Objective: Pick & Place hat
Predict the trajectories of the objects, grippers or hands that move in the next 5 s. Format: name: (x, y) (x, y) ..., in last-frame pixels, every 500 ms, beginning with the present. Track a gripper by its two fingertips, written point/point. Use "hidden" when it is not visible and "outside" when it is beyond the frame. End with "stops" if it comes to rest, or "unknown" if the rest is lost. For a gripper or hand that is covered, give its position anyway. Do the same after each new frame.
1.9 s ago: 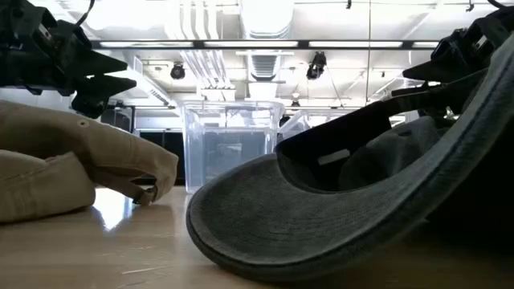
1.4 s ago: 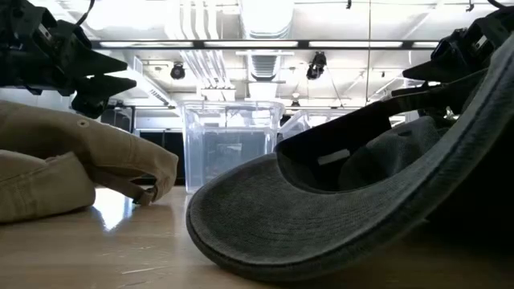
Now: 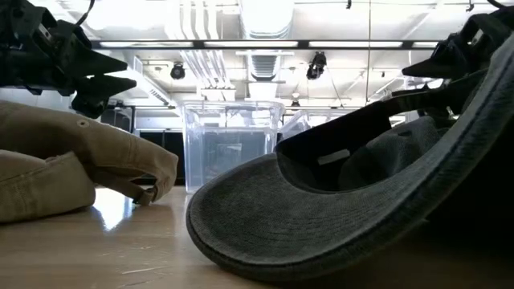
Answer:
dark gray denim cap: (385, 177) (385, 177) (385, 177) (385, 177) (385, 177) (385, 177) (385, 177) (329, 163) stops
robot's right gripper: (401, 74)/(392, 94) (390, 79)/(391, 104) outside/(393, 30) outside/(502, 22) outside outside outside outside outside (355, 34)/(355, 34) (330, 102)/(330, 102)

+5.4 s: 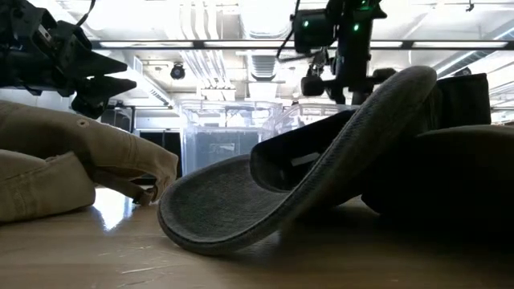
dark gray denim cap: (329, 163) (329, 163) (329, 163) (329, 163) (328, 163) (325, 163) (322, 162) (321, 150) (317, 85) (316, 60) (319, 83)
robot's left gripper: (132, 86)/(124, 72) (132, 85)/(124, 72) (132, 85)/(124, 72) (132, 86)/(124, 72) (132, 86)/(124, 71) (132, 82)/(125, 64) stops
robot's right gripper: (342, 118)/(349, 117) (332, 69)/(340, 71) outside/(387, 25) outside/(449, 59) (465, 52)/(392, 66) (482, 45)/(391, 64) (426, 122)/(364, 118) (379, 128)/(367, 127) (307, 46)/(307, 46) outside (302, 50)/(302, 50)

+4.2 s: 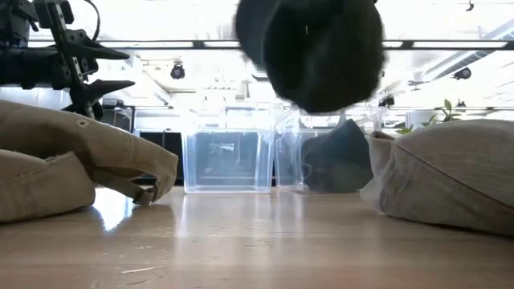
dark gray denim cap: (315, 47) (317, 69) (323, 104) (330, 137) (327, 126) (321, 108) stops
tan cap with buckle: (72, 151) (72, 151) (72, 151) (72, 151) (72, 151) (72, 151) (72, 151) (72, 151) (72, 151) (75, 154) (116, 157)
tan cap: (28, 186) (28, 186) (28, 186) (28, 186) (28, 186) (28, 186) (28, 186) (28, 186) (28, 186) (31, 187) (57, 191)
clear plastic bin: (329, 148) (329, 148) (332, 148) (339, 149) stops
robot's left gripper: (131, 83)/(126, 62) (131, 83)/(126, 62) (131, 83)/(126, 62) (131, 83)/(127, 62) (133, 77)/(132, 56) (126, 56)/(122, 30) (130, 82)/(129, 57) (130, 85)/(129, 60) (57, 72)/(54, 49) (3, 107)/(12, 99) (22, 167)/(38, 149)
robot's right gripper: outside (317, 6)/(317, 6) (306, 86)/(306, 86) (312, 129)/(314, 131) (286, 67)/(297, 79) (353, 33)/(353, 52) (425, 82)/(376, 96) (448, 103)/(379, 124) (420, 87)/(361, 105) (415, 101)/(362, 115) (410, 118)/(366, 127)

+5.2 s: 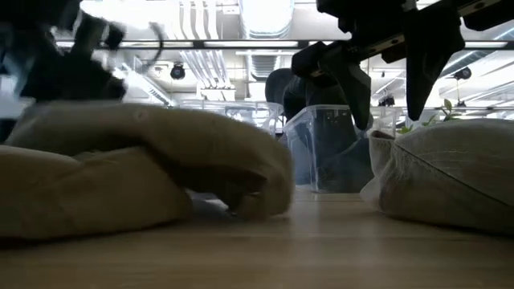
tan cap with buckle: (154, 156) (167, 154) (167, 154) (167, 154) (178, 112) (188, 70) (201, 34) (219, 54) (234, 117) (237, 141) (229, 146)
tan cap: (79, 193) (84, 193) (84, 193) (84, 193) (87, 193) (90, 193) stops
robot's left gripper: (108, 128)/(118, 105) (111, 138)/(120, 128) (146, 161)/(152, 149) (150, 156)/(153, 141) (160, 119)/(160, 97) (156, 93)/(156, 88) outside (205, 27)/(205, 26) (237, 97)/(237, 97) (234, 93)/(243, 92) (194, 36)/(201, 28)
robot's right gripper: (408, 118)/(364, 127) (407, 111)/(365, 122) (344, 93)/(307, 101) (230, 106)/(216, 113) (202, 141)/(197, 141) (228, 124)/(221, 125) (282, 54)/(279, 61) (311, 26)/(315, 29) (326, 34)/(330, 37) (332, 35)/(336, 38) (335, 35)/(338, 40)

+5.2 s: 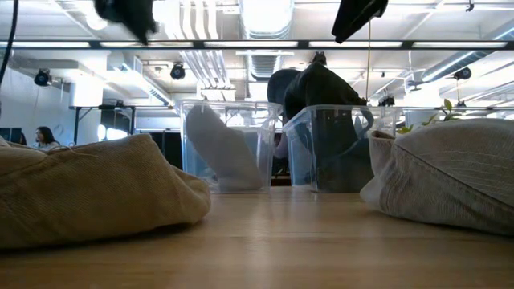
tan cap: (92, 193) (89, 171) (86, 149) (86, 139) (90, 144) (95, 150) (147, 93) (221, 18) (211, 52) (212, 102) (218, 125)
clear plastic bin: (228, 147) (228, 147) (228, 147) (228, 147) (228, 147) (228, 147) (228, 147) (228, 147) (228, 147) (228, 147) (216, 140)
robot's left gripper: (151, 43)/(157, 31) outside outside outside outside outside outside (175, 9)/(175, 9) (172, 21)/(172, 21) (184, 58)/(184, 58) (207, 98)/(207, 99)
robot's right gripper: (336, 35)/(338, 42) (335, 50)/(336, 60) (339, 61)/(337, 69) (336, 57)/(333, 65) (339, 55)/(336, 66) (339, 55)/(337, 66) (336, 57)/(334, 66) (331, 41)/(333, 55) outside/(324, 1) outside/(314, 21) outside/(308, 15)

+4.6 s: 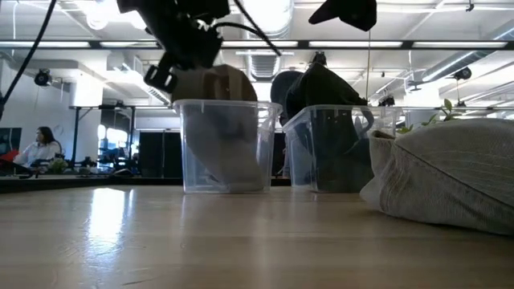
tan cap with buckle: (224, 152) (218, 153) (215, 157) stops
tan cap: (217, 112) (218, 128) (222, 127) stops
light beige cap: (456, 177) (456, 177) (456, 177) (456, 177) (456, 177) (456, 176) (454, 175) (435, 177) (396, 88) (323, 30) (275, 11)
clear plastic bin: (228, 147) (213, 139) (213, 142) stops
robot's left gripper: (191, 67)/(191, 68) (208, 97)/(207, 98) (210, 73)/(206, 80) (198, 34)/(194, 44) outside outside outside outside outside outside outside
robot's right gripper: outside/(311, 21) outside/(308, 14) outside/(308, 14) outside/(322, 6) (492, 19)/(494, 52) outside outside outside (474, 108)/(474, 109) (352, 24)/(352, 25) (308, 6)/(308, 6)

